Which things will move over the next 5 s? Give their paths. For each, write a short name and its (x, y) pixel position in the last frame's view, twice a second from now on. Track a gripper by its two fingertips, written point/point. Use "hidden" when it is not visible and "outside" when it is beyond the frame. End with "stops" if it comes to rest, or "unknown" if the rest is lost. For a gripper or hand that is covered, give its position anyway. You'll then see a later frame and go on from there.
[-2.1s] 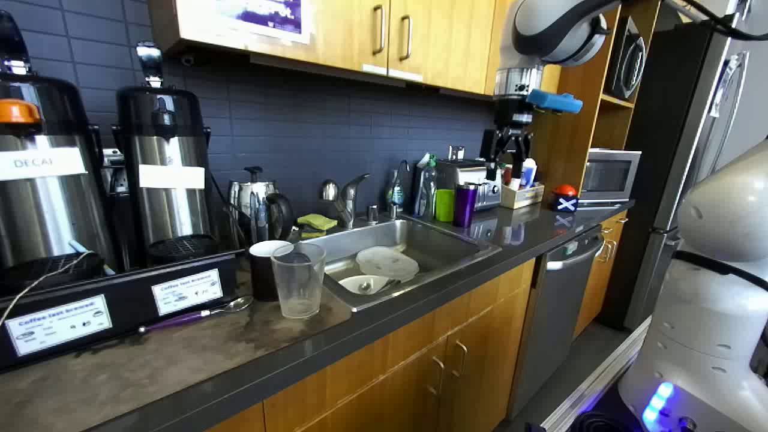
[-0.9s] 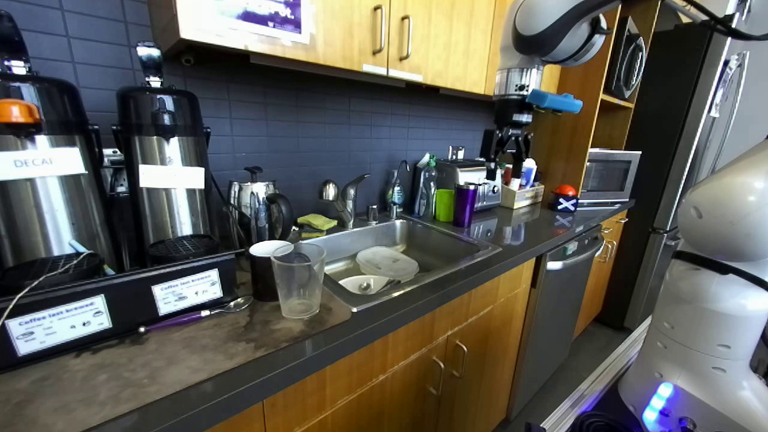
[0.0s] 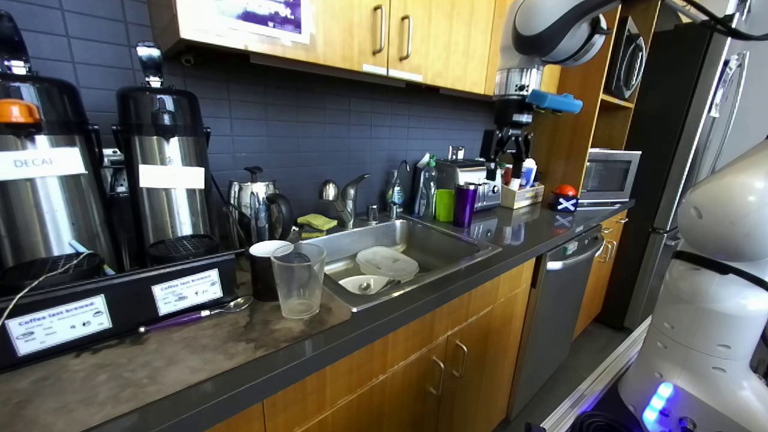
gripper: (513, 179)/(490, 181) (510, 186)/(488, 189) (505, 191)/(483, 194) (497, 190)/(475, 193) (489, 191)/(467, 195) (477, 195)/(456, 198) (461, 202)/(439, 207) (438, 206)/(416, 210) (416, 196)/(395, 200) (400, 185)/(380, 189) (388, 185)/(368, 189)

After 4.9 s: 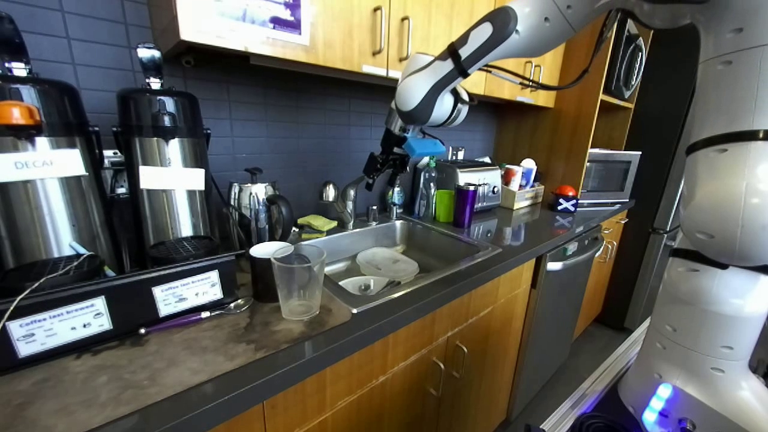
gripper: (390, 186)/(370, 189) (376, 184)/(356, 188) (362, 182)/(341, 185) (354, 179)/(332, 181) (350, 187)/(328, 189) (345, 196)/(323, 199) (342, 197)/(322, 202) (342, 194)/(323, 202) (341, 191)/(324, 201) (343, 190)/(327, 200) (354, 194)/(340, 201)

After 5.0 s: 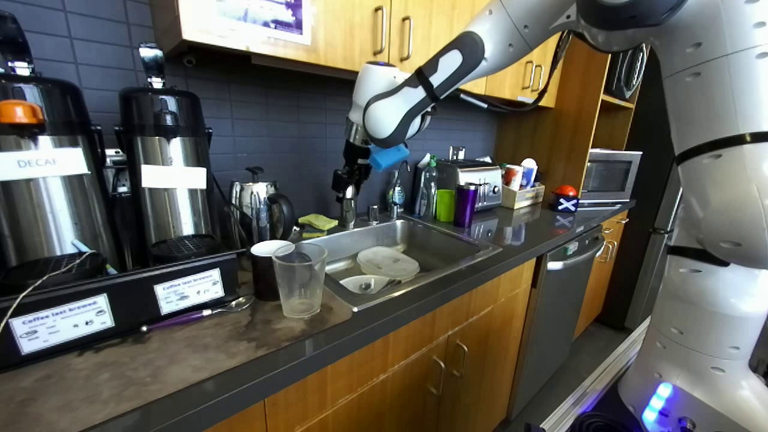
metal faucet spout: (348, 202) (365, 202) (378, 201) stops
gripper: (354, 194)/(340, 201) (380, 194)/(368, 203) (411, 184)/(399, 194) (412, 180)/(395, 193) (413, 183)/(393, 196) (407, 191)/(387, 203) (398, 196)/(378, 207) (391, 200)/(372, 209) (382, 197)/(364, 206) (372, 195)/(353, 202) (363, 201)/(343, 205)

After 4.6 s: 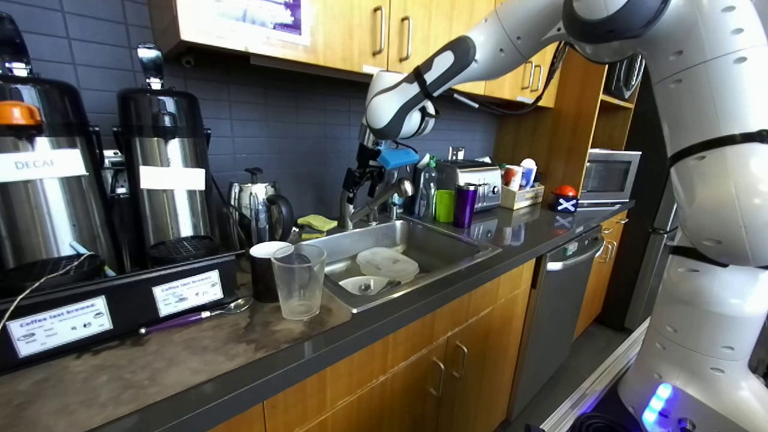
gripper: (370, 196)/(351, 202) (361, 202)/(342, 206) (356, 210)/(337, 215) (349, 213)/(332, 219) (343, 213)/(326, 221) (341, 209)/(326, 218) (339, 213)/(324, 222) stops

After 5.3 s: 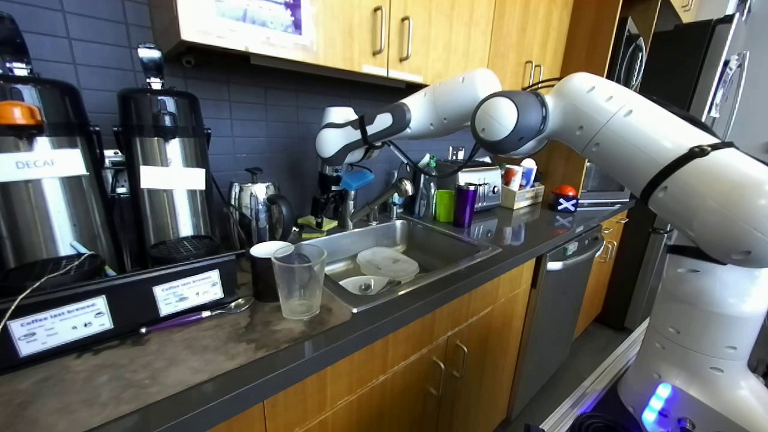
yellow-green sponge: (317, 222) (317, 222) (317, 222) (317, 222) (318, 222) (318, 222) (316, 222) (311, 222) (305, 216) (305, 206) (314, 207)
gripper: (336, 217)/(321, 226) (337, 219)/(322, 229) (337, 219)/(323, 230) (336, 221)/(323, 230) (332, 226)/(326, 230) (329, 227)/(329, 228) (326, 225)/(326, 226) (317, 225)/(316, 225) (309, 216)/(309, 216) (313, 204)/(313, 204) (322, 205)/(321, 205)

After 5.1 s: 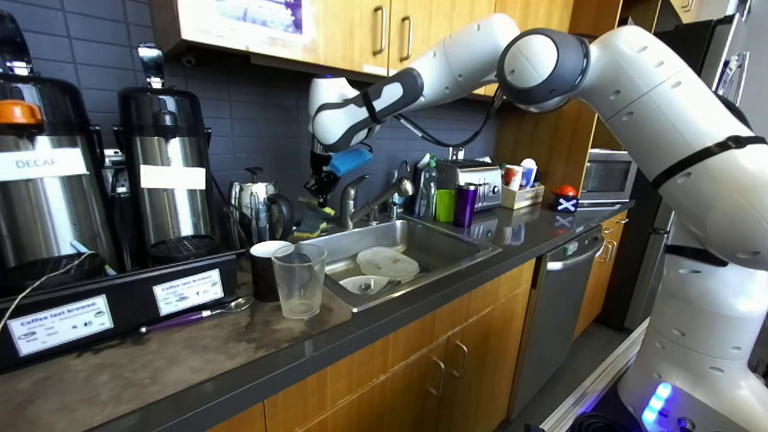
yellow-green sponge: (316, 208) (326, 209) (332, 215) (343, 218) (356, 225) (371, 234) (385, 247) (390, 265) (391, 277) (399, 285) (413, 284)
gripper: (323, 205)/(323, 205) (332, 206)/(332, 206) (339, 211)/(338, 211) (351, 214)/(350, 214) (362, 220)/(361, 220) (378, 230)/(377, 230) (393, 241)/(393, 241) (398, 258)/(397, 258) (400, 270)/(399, 271) (408, 282)/(407, 282) (424, 285)/(423, 285)

